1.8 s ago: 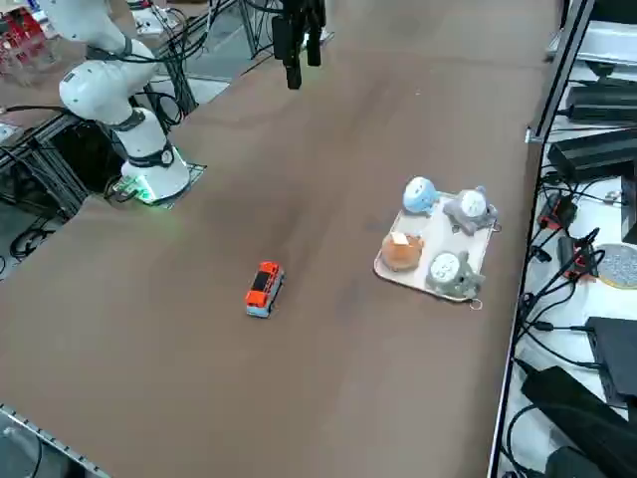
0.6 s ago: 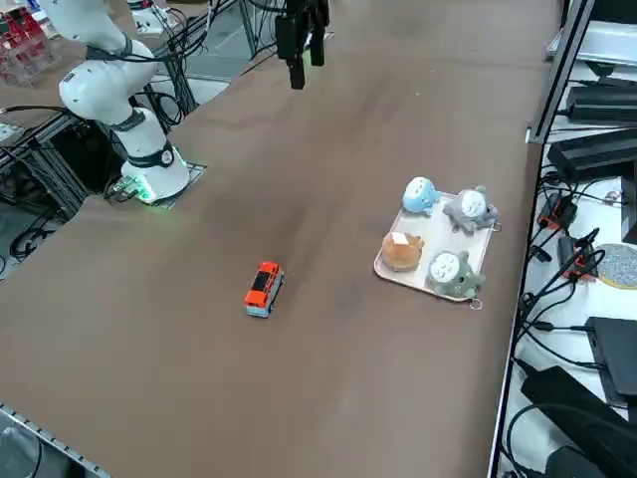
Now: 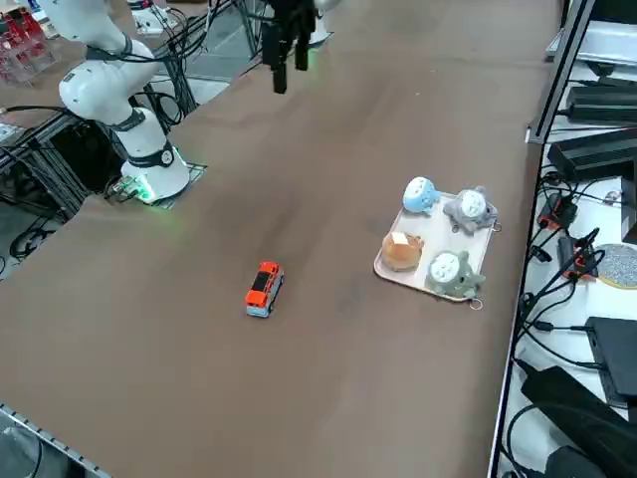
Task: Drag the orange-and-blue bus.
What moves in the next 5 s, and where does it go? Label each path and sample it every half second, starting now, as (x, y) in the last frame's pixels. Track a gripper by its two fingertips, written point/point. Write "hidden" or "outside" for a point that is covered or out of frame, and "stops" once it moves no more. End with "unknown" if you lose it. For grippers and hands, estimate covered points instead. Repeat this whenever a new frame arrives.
orange-and-blue toy bus: (265, 289) (265, 289) (265, 289) (265, 289) (265, 289) (265, 289) (265, 289) (265, 289) (266, 286) (268, 280) (271, 275)
gripper: (278, 93)/(300, 71) (224, 117)/(258, 95) (208, 170)/(253, 159) (221, 224)/(265, 223) (230, 262)/(269, 267) (237, 276)/(273, 283) (240, 280)/(275, 287) (243, 283)/(277, 289) (251, 285)/(275, 289) (253, 282)/(276, 288) (261, 271)/(283, 277)

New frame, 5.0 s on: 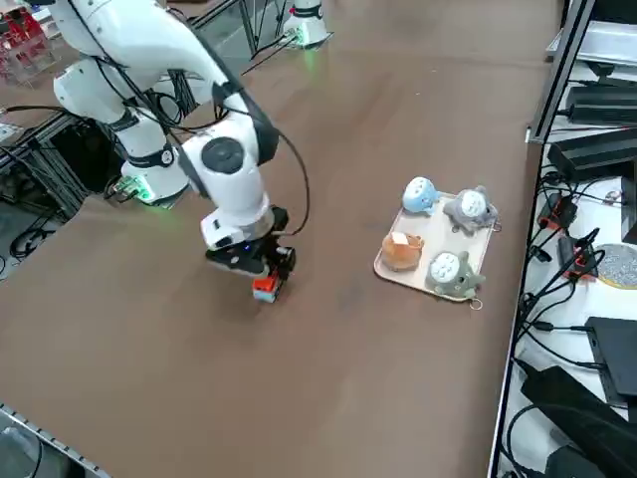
orange-and-blue toy bus: (271, 275) (295, 243) (305, 228) (316, 210) (329, 189) (342, 168) (348, 157) (352, 148) (355, 140) (355, 133) (354, 128)
gripper: (261, 271)/(283, 277) (289, 236)/(309, 244) (296, 226)/(316, 233) (314, 203)/(332, 210) (328, 183)/(346, 188) (336, 167)/(354, 170) (341, 158)/(358, 161) (346, 147)/(363, 151) (348, 138)/(365, 142) (349, 129)/(365, 133) (348, 122)/(364, 125)

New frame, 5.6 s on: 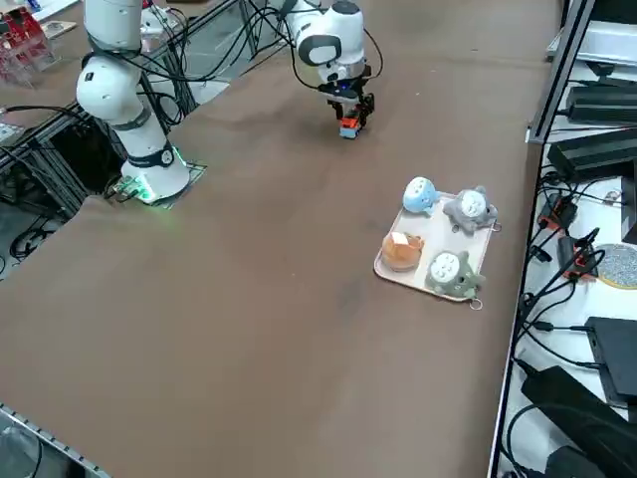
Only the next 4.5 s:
gripper: (340, 119)/(364, 125) (344, 105)/(369, 112) (342, 78)/(371, 82) (333, 75)/(362, 78) (328, 91)/(355, 88) (303, 87)/(331, 77) (255, 102)/(286, 81) (266, 99)/(286, 75) (274, 86)/(291, 62) (276, 84)/(292, 60)

